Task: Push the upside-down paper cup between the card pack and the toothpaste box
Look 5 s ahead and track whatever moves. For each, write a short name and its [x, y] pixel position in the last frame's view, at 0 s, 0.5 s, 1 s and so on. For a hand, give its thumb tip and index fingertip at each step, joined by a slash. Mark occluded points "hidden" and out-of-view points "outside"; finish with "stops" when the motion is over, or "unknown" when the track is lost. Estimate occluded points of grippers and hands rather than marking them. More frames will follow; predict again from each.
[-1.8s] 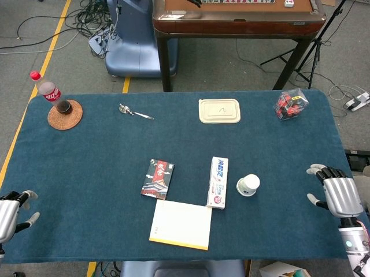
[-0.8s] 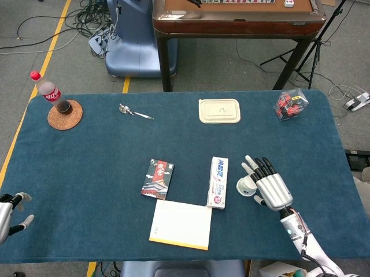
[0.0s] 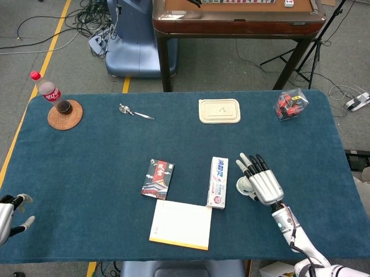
upside-down white paper cup: [248, 185] [247, 178] [246, 172] [246, 167] [244, 162] [241, 156] [237, 151] [234, 148] [232, 146] stops
left robot hand: [34, 217]/[32, 201] [33, 217]/[31, 202] [31, 218]/[29, 202] [30, 218]/[28, 203] [30, 218]/[27, 203] stops
right robot hand: [249, 193]/[237, 161] [250, 186]/[239, 154] [249, 178]/[239, 145] [250, 173]/[239, 141] [248, 168]/[238, 136] [245, 163]/[235, 131] [240, 158]/[230, 125] [236, 155]/[226, 123] [229, 151]/[220, 122] [226, 148]/[218, 122] [242, 150]/[235, 124]

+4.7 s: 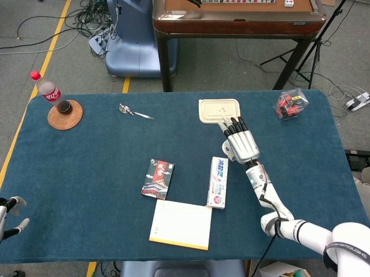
upside-down white paper cup: [232, 145] [232, 145] [232, 145] [232, 145] [232, 145] [231, 145] [225, 144] [221, 143] [220, 144] [215, 143] [212, 143]
right robot hand: [227, 147]/[219, 122] [253, 152]/[245, 125] [267, 154]/[262, 133] [259, 160]/[255, 144] [252, 160]/[248, 145] [246, 161]/[242, 148] [239, 160]/[235, 147] [235, 159]/[231, 146] [234, 157]/[230, 144] [229, 158]/[224, 145] [225, 158]/[221, 145]

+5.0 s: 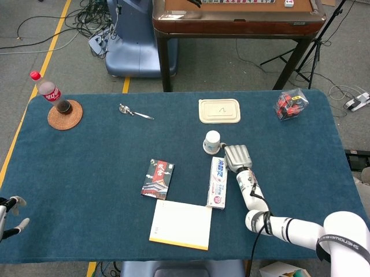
upside-down white paper cup: [212, 143] [207, 142] [202, 141] [198, 140] [195, 141] stops
right robot hand: [225, 158]/[221, 145] [220, 158]/[216, 145] [215, 158]/[210, 145] [208, 158]/[203, 146] [202, 161]/[198, 149] [206, 157]/[201, 147] [209, 146]/[199, 137] [210, 144]/[201, 121] [214, 147]/[207, 114] [214, 136]/[205, 116] [214, 132]/[203, 120]

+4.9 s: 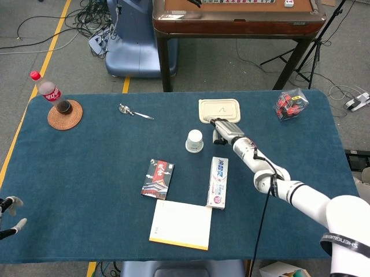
upside-down white paper cup: [194, 141] [194, 141] [194, 141] [194, 141] [194, 142] [193, 144] [193, 145] [193, 145] [192, 150] [191, 155] [189, 162]
right robot hand: [215, 131]/[204, 119] [210, 134]/[201, 124] [207, 136]/[198, 128] [208, 137]/[200, 131] [208, 138]/[200, 132] [208, 139]/[199, 134] [208, 140]/[199, 136] [202, 139]/[194, 133] [201, 143]/[193, 138] [200, 147]/[192, 143] [199, 152]/[190, 150]

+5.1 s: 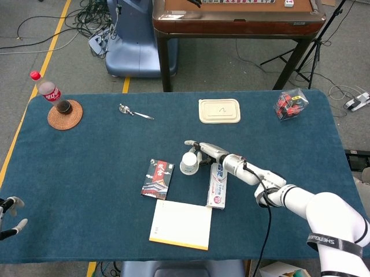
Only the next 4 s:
upside-down white paper cup: [189, 164] [187, 173] [188, 177] stops
left robot hand: [27, 220]/[24, 206] [27, 220]/[23, 205] [27, 220]/[24, 205] [28, 220]/[25, 205] [28, 220]/[25, 206] [31, 220]/[28, 206] [34, 219]/[31, 207] [36, 216]/[33, 203] [37, 217]/[34, 204]
right robot hand: [199, 153]/[190, 151] [196, 159]/[184, 160] [197, 162]/[185, 165] [195, 165]/[184, 168] [198, 158]/[187, 162] [223, 161]/[207, 137] [271, 170]/[260, 131] [306, 189]/[308, 148] [321, 201]/[327, 162]

